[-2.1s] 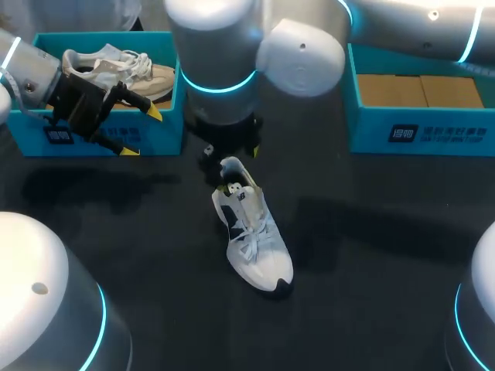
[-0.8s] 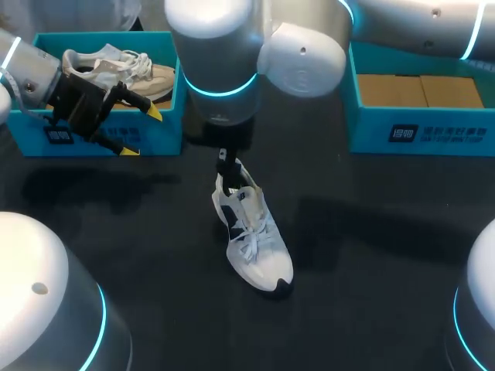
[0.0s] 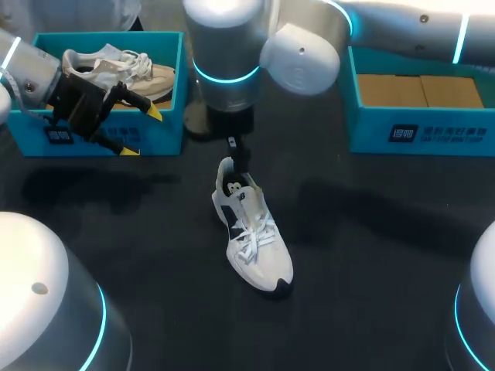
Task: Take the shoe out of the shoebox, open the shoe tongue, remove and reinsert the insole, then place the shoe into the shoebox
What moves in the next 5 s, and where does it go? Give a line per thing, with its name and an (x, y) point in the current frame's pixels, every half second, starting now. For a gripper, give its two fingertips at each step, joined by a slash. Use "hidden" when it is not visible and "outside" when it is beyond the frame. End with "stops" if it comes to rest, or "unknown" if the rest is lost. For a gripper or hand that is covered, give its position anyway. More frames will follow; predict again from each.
white sneaker with black logo: (253, 229) (253, 229) (253, 229) (253, 229) (253, 229) (256, 228) (260, 225) (274, 209) (292, 189) (317, 165) (343, 140)
robot's right gripper: (241, 171)/(232, 138) (235, 173)/(223, 143) (236, 180)/(223, 151) (236, 183)/(222, 155) (235, 184)/(224, 164) (232, 178)/(228, 172) (235, 178)/(232, 172) (243, 160)/(241, 153) (273, 126)/(271, 119) (315, 83)/(312, 75) (326, 75)/(323, 67)

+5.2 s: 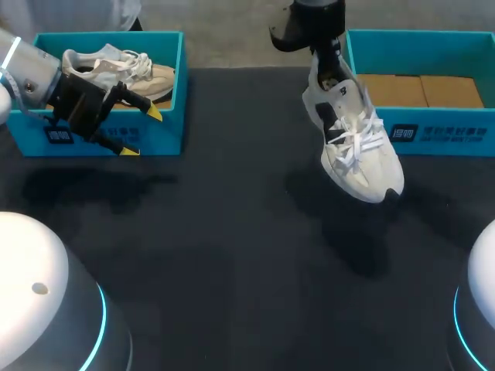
white sneaker with black logo: (353, 130) (395, 102) (436, 74) (464, 49) (469, 43) (474, 40) (487, 35) (482, 35) (473, 32) (453, 41) (445, 42)
robot's right gripper: (326, 75)/(323, 67) (362, 49)/(359, 42) (415, 20)/(411, 14) outside outside outside outside outside outside outside outside

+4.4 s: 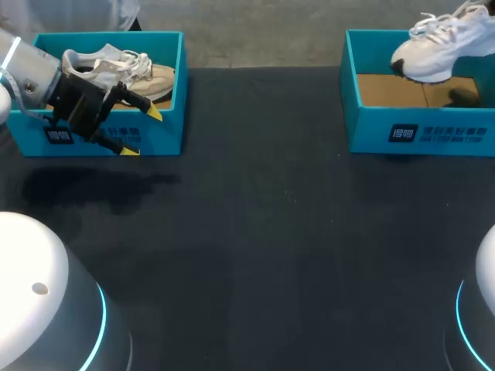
white sneaker with black logo: (455, 41) (447, 42) (439, 43) (432, 43) (435, 61) (438, 76) (439, 79) (434, 84) (431, 90) (431, 95) (431, 101)
robot's right gripper: outside outside outside outside outside outside outside outside (491, 91)/outside (487, 96)/outside (486, 103)/(493, 102)

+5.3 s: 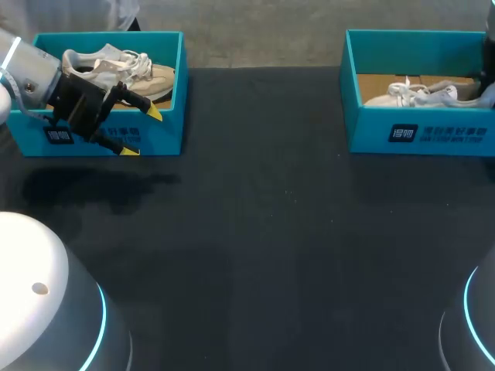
robot's right gripper: (485, 108)/(493, 107) (483, 112)/(492, 112) (482, 119)/(490, 119) (481, 121)/(489, 121) (467, 119)/outside (465, 110)/outside (465, 100)/outside (466, 89)/outside (462, 78)/outside (457, 79)/outside (457, 81)/outside

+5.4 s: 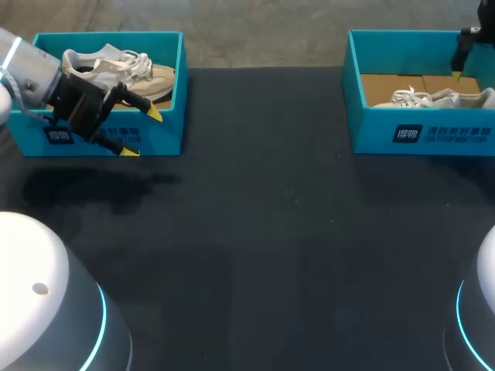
robot's left gripper: (160, 121)/(139, 151) (159, 111)/(135, 142) (143, 76)/(115, 107) (117, 59)/(82, 80) (93, 48)/(58, 64) (89, 42)/(55, 56) (89, 44)/(53, 51) (81, 42)/(47, 44) (72, 40)/(38, 38) (70, 47)/(36, 43) (76, 53)/(43, 49)

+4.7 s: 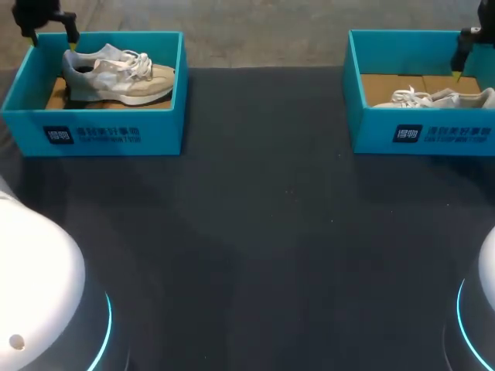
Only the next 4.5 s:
robot's left gripper: (70, 49)/(37, 44) (79, 56)/(46, 52) (85, 65)/(52, 61) (87, 71)/(55, 67) (88, 74)/(56, 72) (88, 76)/(59, 75) (86, 79)/(61, 78) (80, 79)/(65, 78) (75, 78)/(67, 78) (68, 78)/(62, 78)

